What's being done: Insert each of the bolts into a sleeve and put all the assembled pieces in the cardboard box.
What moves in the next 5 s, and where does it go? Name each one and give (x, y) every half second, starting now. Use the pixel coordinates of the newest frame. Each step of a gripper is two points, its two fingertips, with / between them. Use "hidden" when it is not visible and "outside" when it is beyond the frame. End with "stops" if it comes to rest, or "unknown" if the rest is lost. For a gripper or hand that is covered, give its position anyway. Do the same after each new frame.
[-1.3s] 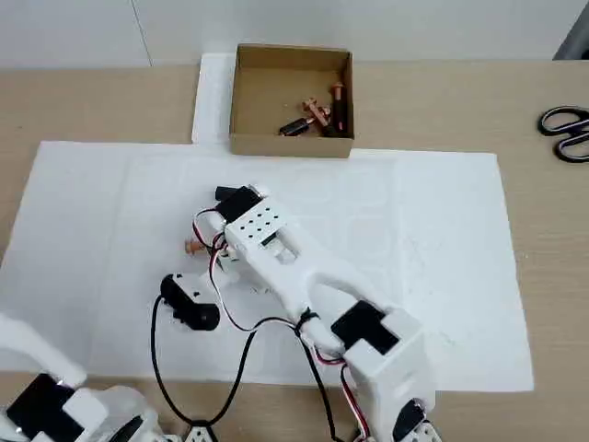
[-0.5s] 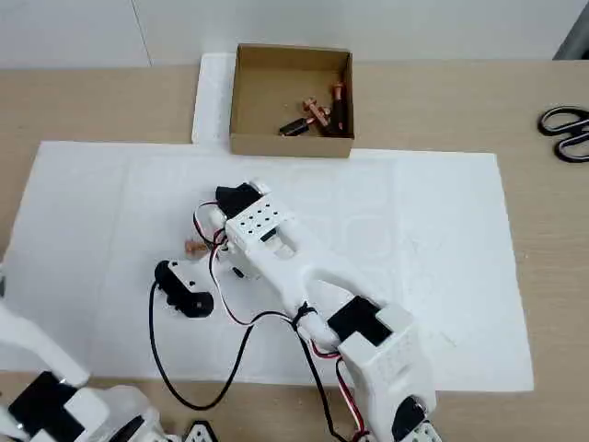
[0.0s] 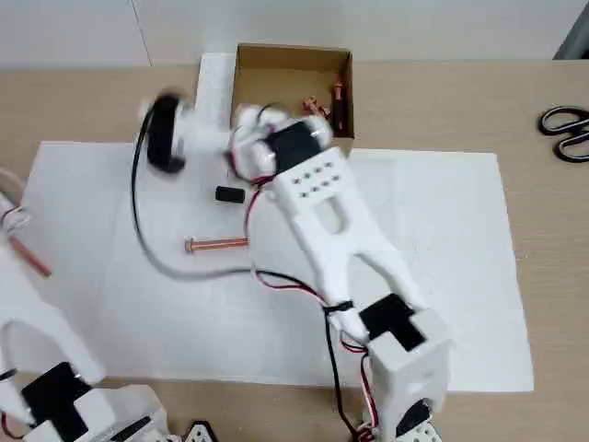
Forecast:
copper bolt: (26, 253) (111, 192) (195, 130) (273, 85) (316, 106) (331, 116) (335, 121) (346, 129) (344, 131) (348, 147) (348, 156)
black sleeve: hidden hidden hidden (348, 179) (361, 197) (348, 187) (353, 184) (355, 182) (355, 182) (355, 185) (352, 180)
left gripper: (13, 236)/(8, 245) (100, 177)/(103, 184) (187, 117)/(197, 123) (267, 74)/(283, 77) (310, 91)/(328, 93) (325, 100)/(343, 102) (329, 105)/(347, 107) (339, 114)/(358, 115) (337, 116)/(357, 117) (341, 134)/(360, 135) (310, 90)/(359, 90)
right gripper: (269, 179)/(278, 165) (291, 180)/(305, 169) (314, 182)/(333, 173) (336, 187)/(359, 180) (349, 203)/(372, 195) (336, 195)/(360, 183) (341, 192)/(364, 179) (342, 191)/(366, 178) (342, 191)/(366, 178) (344, 193)/(368, 180) (341, 185)/(364, 175)

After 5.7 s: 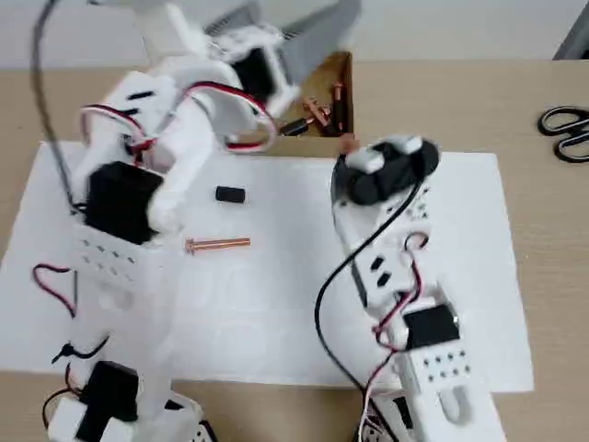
copper bolt: (346, 166) hidden hidden hidden hidden hidden (285, 117) stops
black sleeve: (345, 169) hidden hidden hidden hidden hidden (283, 111) stops
left gripper: (253, 5)/(356, 2) (141, 132)/(151, 140) (116, 236)/(123, 245) (120, 236)/(127, 245) (116, 236)/(123, 245) (57, 242)/(64, 250) (29, 287)/(37, 294) (27, 290)/(36, 296) (31, 290)/(40, 296) (39, 287)/(47, 294) (47, 283)/(56, 290)
right gripper: (336, 170)/(358, 165) (310, 108)/(329, 101) (282, 113)/(299, 106) (278, 116)/(301, 104) (276, 118)/(317, 94) (277, 138)/(312, 113) (241, 192)/(254, 159) (229, 205)/(236, 170) (227, 209)/(231, 177) (228, 205)/(232, 183) (231, 198)/(235, 182)

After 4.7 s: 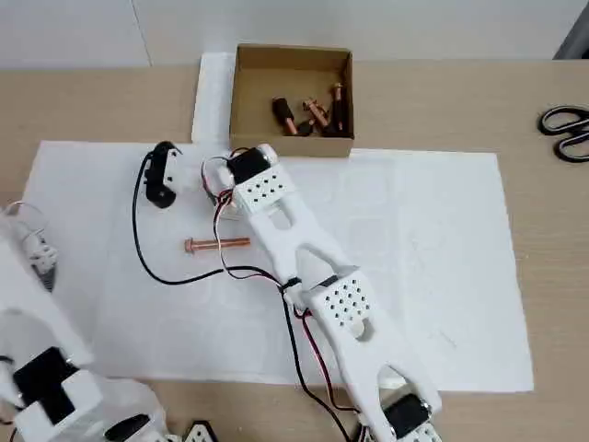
left gripper: (42, 286)/(51, 293) (51, 281)/(60, 287) (83, 252)/(91, 261) (124, 193)/(134, 223) (195, 194)/(198, 225) (201, 222)/(202, 242) (203, 234)/(203, 249) (203, 235)/(203, 250) (202, 236)/(202, 252) (204, 231)/(204, 257) (206, 224)/(206, 263)
right gripper: (229, 203)/(232, 186) (233, 195)/(237, 179) (298, 145)/(311, 137) (341, 121)/(358, 115) stops

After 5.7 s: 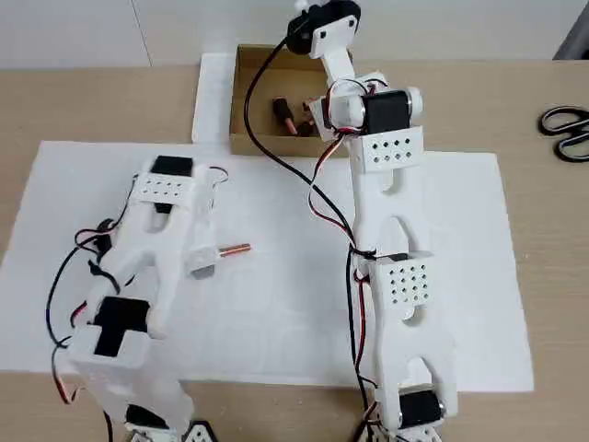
copper bolt: (220, 253) (219, 251) (251, 189) (296, 101) (302, 70) (277, 65) (300, 72) (351, 94) (371, 102) (383, 106) (394, 110)
black sleeve: hidden hidden hidden hidden hidden hidden (370, 180) (381, 176) hidden hidden hidden
left gripper: (202, 239)/(201, 277) (201, 246)/(201, 268) (230, 179)/(235, 185) (273, 82)/(286, 75) (295, 58)/(312, 55) (269, 53)/(287, 50) (292, 58)/(310, 57) (345, 80)/(363, 82) (365, 86)/(384, 89) (377, 89)/(396, 91) (389, 91)/(409, 93)
right gripper: (341, 122)/(358, 114) (340, 122)/(357, 114) (384, 109)/(401, 102) (443, 91)/(461, 85) outside (435, 159)/(455, 157) (360, 184)/(381, 178) (371, 176)/(393, 172) (377, 169)/(400, 165) (382, 162)/(405, 157) (386, 154)/(410, 150)

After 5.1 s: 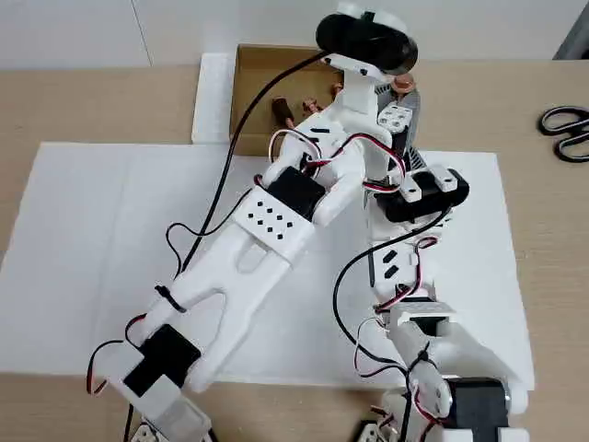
copper bolt: (397, 110) (395, 115) hidden hidden hidden (424, 237) stops
left gripper: (391, 91)/(411, 94) (389, 95)/(409, 99) (388, 93)/(411, 97) (387, 87)/(414, 92) (387, 80)/(417, 88) (366, 71)/(377, 74) (355, 85)/(367, 89) (370, 114)/(380, 120) (384, 146)/(386, 159) (399, 178)/(393, 199) (413, 208)/(401, 236)
right gripper: (387, 153)/(411, 148) (387, 154)/(411, 148) (387, 151)/(411, 145) (388, 146)/(412, 139) (389, 141)/(413, 134) (424, 143)/(445, 141) (536, 153)/(553, 162) (552, 154)/(570, 163) outside outside outside

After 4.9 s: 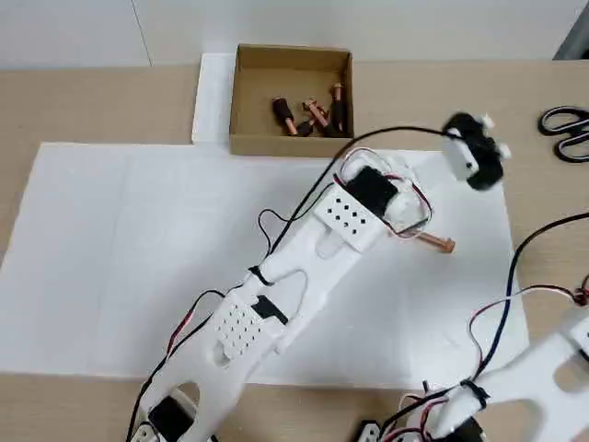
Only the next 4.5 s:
left gripper: (410, 203)/(399, 230) (422, 226)/(408, 257) (398, 202)/(388, 223) (281, 140)/(292, 145) (246, 148)/(253, 157) (247, 149)/(254, 157) (247, 149)/(254, 157) (248, 151)/(256, 159) (261, 160)/(269, 168) (281, 167)/(288, 175)
right gripper: outside outside outside (406, 199)/(424, 197) (342, 237)/(360, 233) (341, 238)/(358, 234) (338, 236)/(379, 228) (357, 227)/(436, 211) (429, 206)/(506, 201) (428, 202)/(463, 241)

